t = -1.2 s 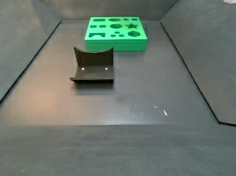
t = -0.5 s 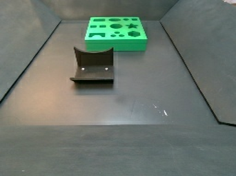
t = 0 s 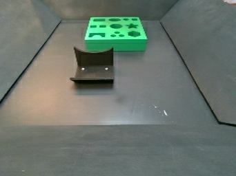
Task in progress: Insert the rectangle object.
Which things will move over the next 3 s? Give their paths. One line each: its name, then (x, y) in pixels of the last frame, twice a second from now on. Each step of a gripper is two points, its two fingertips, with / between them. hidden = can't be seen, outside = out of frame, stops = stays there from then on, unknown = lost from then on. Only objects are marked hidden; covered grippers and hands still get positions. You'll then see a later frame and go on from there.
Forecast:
blue rectangular block: hidden hidden (101, 1) (102, 3) (104, 5) (102, 7) (99, 9)
robot gripper: outside outside outside outside (107, 3)/(107, 1) (104, 5)/(104, 3) (100, 7)/(101, 4)

